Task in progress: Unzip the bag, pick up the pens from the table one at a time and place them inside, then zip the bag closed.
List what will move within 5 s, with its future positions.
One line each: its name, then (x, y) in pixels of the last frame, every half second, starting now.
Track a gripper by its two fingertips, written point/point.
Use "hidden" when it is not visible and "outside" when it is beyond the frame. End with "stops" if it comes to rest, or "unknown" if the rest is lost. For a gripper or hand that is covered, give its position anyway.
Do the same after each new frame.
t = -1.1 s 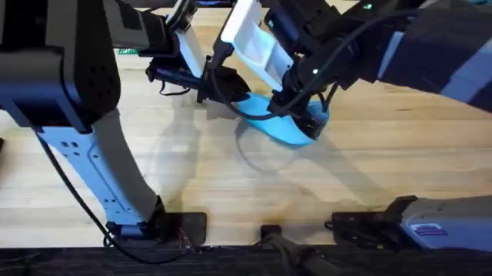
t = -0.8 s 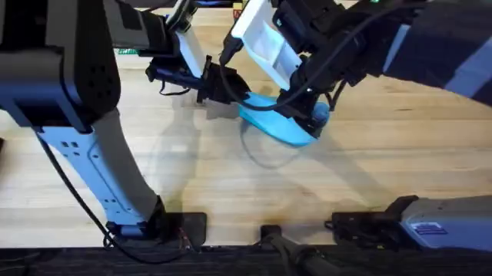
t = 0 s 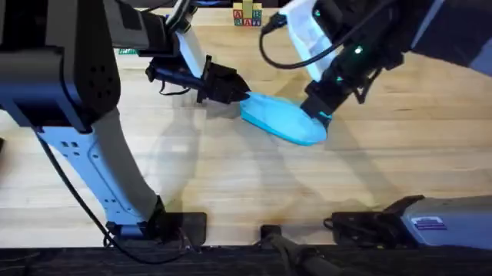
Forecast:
robot's left gripper: (249, 91)/(249, 91) (246, 90)/(246, 90) (246, 90)/(246, 90) (246, 90)/(246, 90) (246, 90)/(246, 90) (245, 90)/(245, 90) (245, 90)/(245, 90) (245, 90)/(245, 90) (245, 90)/(245, 90) (241, 78)/(241, 103) (237, 71)/(237, 96)
robot's right gripper: (314, 111)/(314, 111) (337, 116)/(337, 115) (338, 116)/(338, 116) (344, 128)/(344, 128) (360, 133)/(360, 133) (375, 134)/(375, 134) (385, 122)/(385, 122) (377, 113)/(380, 112) (347, 130)/(390, 110) stops

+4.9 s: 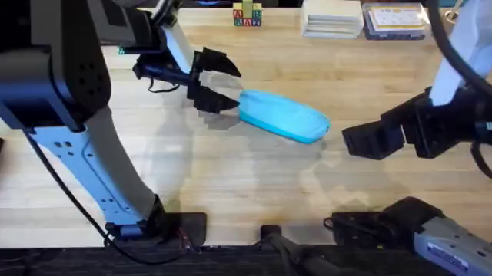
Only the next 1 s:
robot's left gripper: (240, 74)/(240, 98) (231, 58)/(230, 92) (219, 63)/(223, 95)

